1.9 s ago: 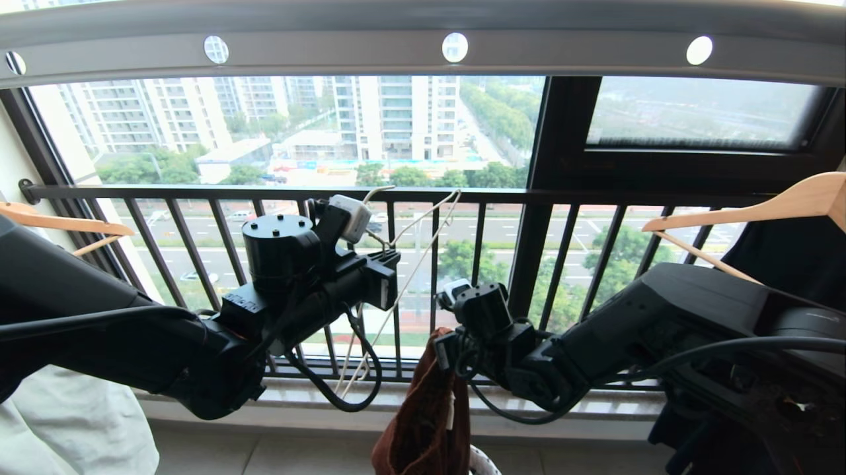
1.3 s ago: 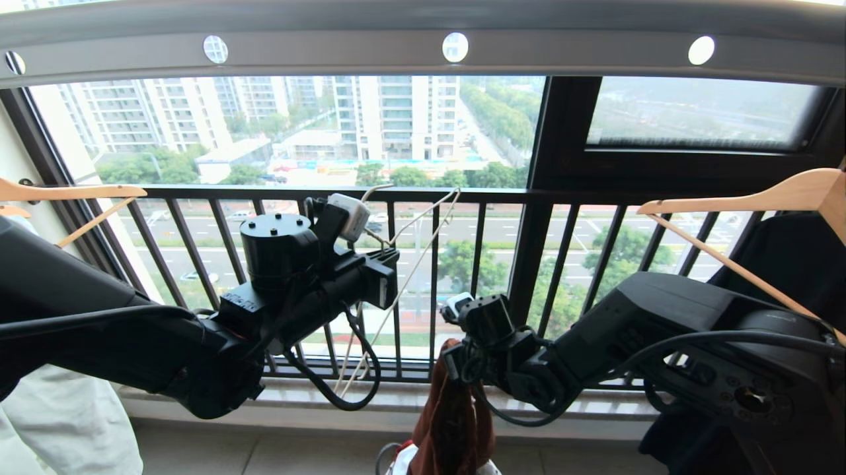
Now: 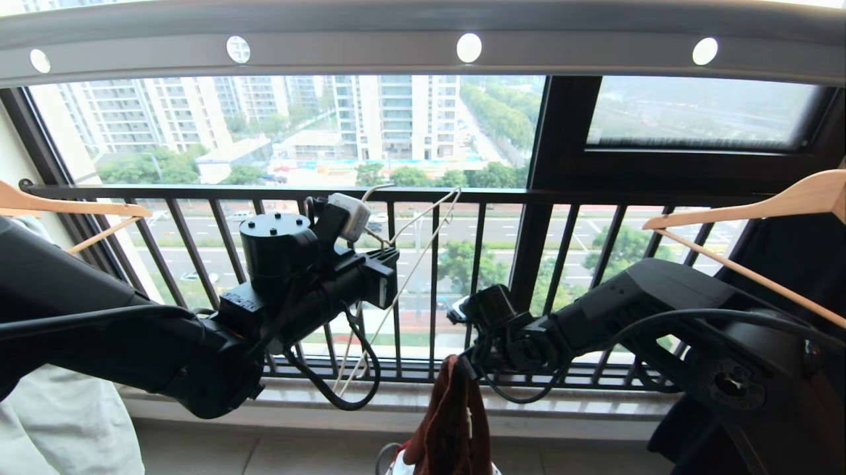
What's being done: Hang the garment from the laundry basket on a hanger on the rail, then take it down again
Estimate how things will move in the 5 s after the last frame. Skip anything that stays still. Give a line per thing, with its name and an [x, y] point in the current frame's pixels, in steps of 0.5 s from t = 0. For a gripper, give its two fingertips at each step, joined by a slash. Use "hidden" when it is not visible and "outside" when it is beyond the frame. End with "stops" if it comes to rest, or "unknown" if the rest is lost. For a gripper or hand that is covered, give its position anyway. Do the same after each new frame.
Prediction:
cream wire hanger: [389, 272] [385, 270] [382, 267] [377, 269] [369, 294] [342, 337] [270, 325] [242, 288] [307, 260] [353, 238] [375, 227]
rust-brown garment: [452, 431] [450, 441] [449, 451] stops
robot's left gripper: [394, 247]/[398, 248] [392, 244]/[395, 245] [389, 241]/[393, 242] [385, 242]/[389, 244] [385, 267]/[388, 269] [371, 289]/[375, 292] [287, 288]/[291, 291] [272, 264]/[276, 268] [353, 202]/[358, 205] [397, 196]/[403, 199] [423, 172]/[429, 173]
robot's right gripper: [460, 364]/[494, 342] [465, 369]/[492, 337] [477, 381]/[498, 345] [482, 375]/[500, 345] [525, 376]/[526, 375] [556, 397]/[557, 396] [554, 330]/[556, 329] [618, 298]/[619, 297] [657, 267]/[658, 266] [656, 272]/[657, 271] [653, 278]/[655, 277]

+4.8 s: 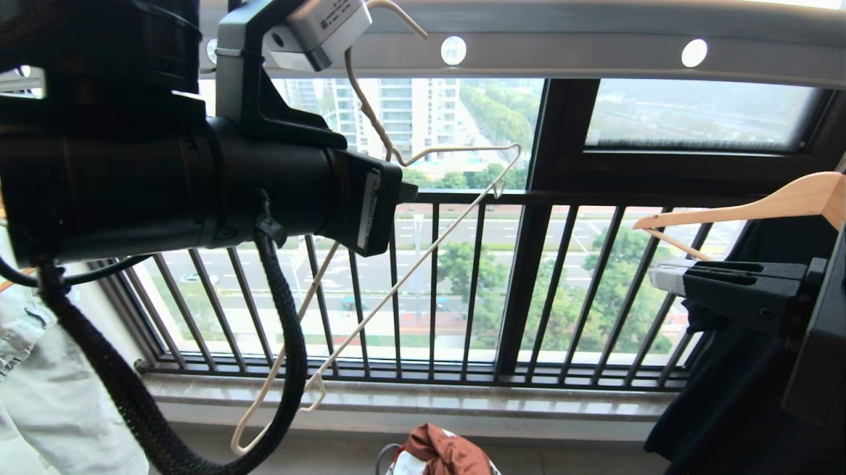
cream wire hanger: [369, 231] [384, 222] [400, 213] [412, 209] [418, 211] [419, 217] [415, 239] [405, 237] [413, 240] [408, 233] [422, 237]
robot's left gripper: [413, 180]/[419, 182] [434, 168]/[440, 170] [445, 163]/[450, 165] [443, 158]/[448, 160] [450, 160]/[455, 162] [448, 164]/[452, 166] [427, 152]/[470, 170] [379, 124]/[456, 153] [229, 131]/[299, 160] outside/[2, 228] outside
robot's right gripper: [654, 276]/[655, 275] [658, 278]/[659, 277] [663, 275]/[665, 273] [666, 274]/[667, 273] [666, 275]/[668, 273] [665, 276]/[666, 275] [662, 285]/[663, 283] [657, 297]/[659, 295] [648, 327]/[649, 325] [729, 344]/[730, 343] outside

